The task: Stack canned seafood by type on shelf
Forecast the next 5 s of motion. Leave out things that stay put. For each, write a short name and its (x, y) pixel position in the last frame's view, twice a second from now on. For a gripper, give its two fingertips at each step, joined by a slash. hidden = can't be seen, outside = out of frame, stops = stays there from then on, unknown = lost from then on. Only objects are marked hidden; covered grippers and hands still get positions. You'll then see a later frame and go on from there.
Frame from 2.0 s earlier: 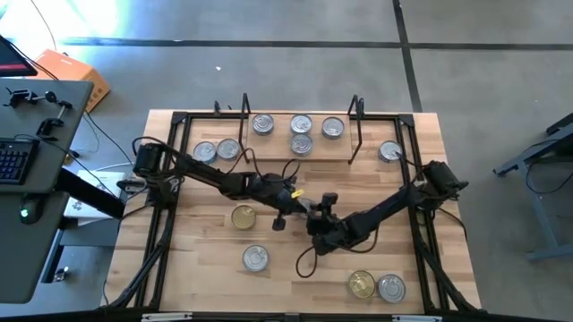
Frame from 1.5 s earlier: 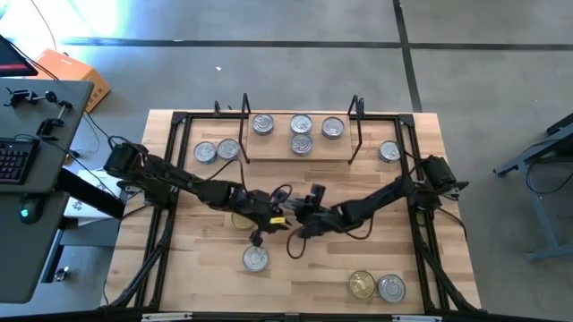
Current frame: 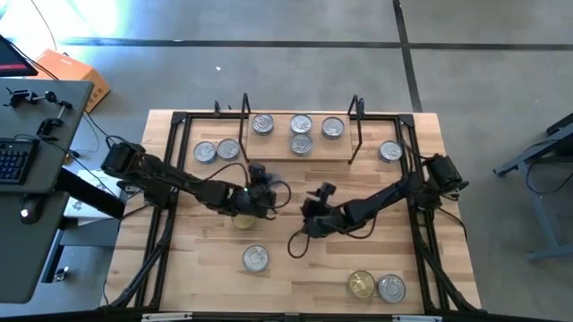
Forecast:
silver-lidded seafood can: (269, 181) (266, 157) (264, 150) (263, 147) stops
blue-label seafood can: (391, 288) (391, 288) (391, 288) (391, 288) (391, 288) (391, 288) (391, 288) (391, 288) (391, 288) (380, 278) (352, 254)
robot's left gripper: (272, 174)/(272, 180) (265, 147)/(266, 154) (266, 142)/(266, 154) (264, 137)/(264, 152) (262, 137)/(263, 151) (262, 137)/(264, 151) (263, 143)/(265, 158) (269, 147)/(274, 163) (280, 188)/(282, 205) stops
robot's right gripper: (301, 207)/(307, 194) (306, 208)/(312, 195) (306, 208)/(313, 195) (306, 208)/(313, 195) (306, 208)/(312, 195) (306, 208)/(312, 195) (306, 208)/(312, 195) (333, 204)/(340, 191) (351, 241)/(356, 226) (390, 298)/(397, 290) (380, 257)/(384, 254)

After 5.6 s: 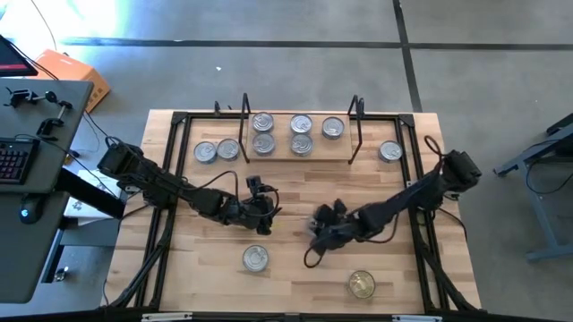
blue-label seafood can: (319, 224) (305, 222) (305, 217) (303, 217) (300, 217) (301, 217) (310, 207) (324, 169) (326, 153) (328, 150) (329, 147)
robot's left gripper: (278, 191)/(281, 207) (294, 219)/(288, 233) (295, 222)/(293, 224) (296, 222)/(296, 222) (298, 220)/(298, 220) (298, 220)/(298, 220) (291, 205)/(291, 205) (280, 208)/(280, 208) stops
robot's right gripper: (311, 228)/(313, 224) (319, 233)/(321, 228) (318, 238)/(320, 231) (320, 232)/(322, 220) (317, 230)/(322, 218) (304, 227)/(307, 211) (322, 221)/(324, 214) (328, 172)/(331, 166) (333, 158)/(335, 152) (335, 163)/(338, 150) (337, 156)/(341, 146)

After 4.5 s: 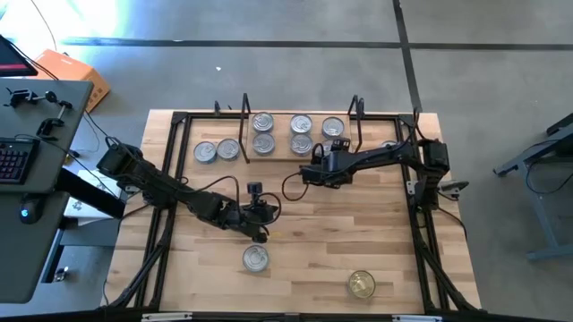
teal-label seafood can: (205, 153) (205, 153) (205, 153) (205, 153) (205, 153) (206, 152) (208, 152) (228, 177) (249, 194) (269, 198) (290, 202)
robot's left gripper: (277, 207)/(277, 207) (277, 208)/(277, 208) (274, 207)/(274, 207) (259, 212)/(259, 212) (230, 187)/(230, 187) (208, 161)/(208, 161) (204, 154)/(204, 154) (219, 188)/(219, 188) (259, 197)/(259, 197) (295, 212)/(295, 212) (285, 218)/(285, 218)
robot's right gripper: (335, 163)/(338, 150) (337, 156)/(341, 146) (327, 166)/(332, 156) (316, 216)/(320, 206) (314, 212)/(320, 203) (313, 205)/(319, 195) (311, 202)/(317, 193) (311, 207)/(317, 197) (309, 207)/(315, 198) (307, 207)/(313, 198) (307, 201)/(313, 193)

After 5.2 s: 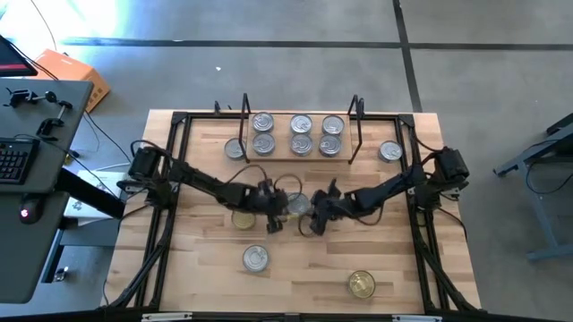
teal-label seafood can: (298, 204) (302, 203) (303, 203) (304, 204) (306, 205) (307, 206) (305, 194) (296, 155) (299, 135) (301, 122) (301, 122)
robot's left gripper: (284, 206)/(284, 206) (282, 205)/(282, 205) (299, 208)/(297, 216) (300, 215)/(300, 215) (306, 214)/(306, 214) (309, 213)/(309, 213) (286, 197)/(286, 197) (253, 202)/(253, 202) stops
robot's right gripper: (307, 216)/(312, 207) (317, 240)/(318, 228) (319, 238)/(322, 227) (311, 236)/(310, 224) (315, 223)/(313, 209) (310, 218)/(312, 204) (305, 215)/(306, 209) (298, 163)/(299, 157) (301, 128)/(301, 122) (300, 132)/(301, 119) (290, 153)/(293, 138)

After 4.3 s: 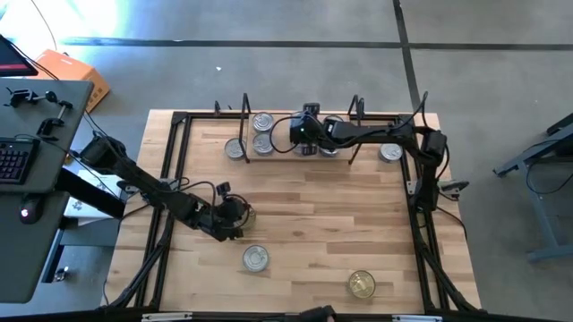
silver-lidded seafood can: (235, 149) (235, 149) (235, 149) (235, 149) (235, 149) (235, 149) (236, 151) (236, 153) (235, 165) (240, 187) (255, 199)
robot's left gripper: (250, 206)/(250, 206) (251, 206)/(251, 206) (251, 204)/(251, 204) (232, 175)/(232, 175) (225, 165)/(232, 170) (225, 147)/(229, 149) (229, 149)/(231, 150) (235, 159)/(235, 159) (229, 173)/(229, 173) (233, 194)/(233, 194) (250, 205)/(250, 205)
robot's right gripper: (301, 130)/(302, 121) (299, 130)/(302, 115) (300, 204)/(299, 188) (318, 230)/(322, 214) (340, 218)/(348, 204) (336, 209)/(346, 195) stops

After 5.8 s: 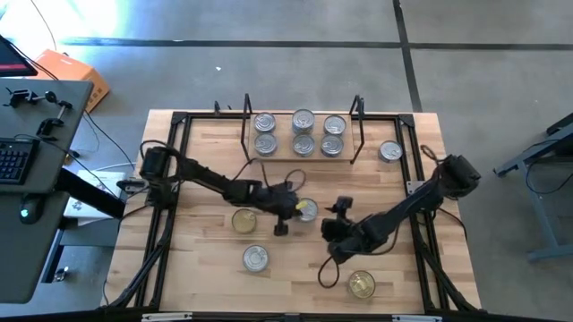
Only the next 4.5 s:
silver-lidded seafood can: (306, 210) (307, 209) (306, 207) (307, 207) (310, 208) (314, 196) (329, 146) (331, 137) (333, 129) (335, 123)
robot's left gripper: (302, 215)/(302, 215) (302, 213)/(300, 219) (300, 213)/(299, 214) (306, 219)/(306, 219) (309, 215)/(309, 215) (294, 197)/(293, 197) (279, 199)/(279, 200) (249, 186)/(249, 186) stops
robot's right gripper: (323, 224)/(326, 208) (319, 232)/(324, 217) (313, 233)/(312, 218) (314, 226)/(311, 213) (313, 217)/(313, 206) (314, 217)/(315, 210) (329, 156)/(331, 150) (333, 128)/(334, 122) (336, 132)/(337, 124) (333, 134)/(338, 118)

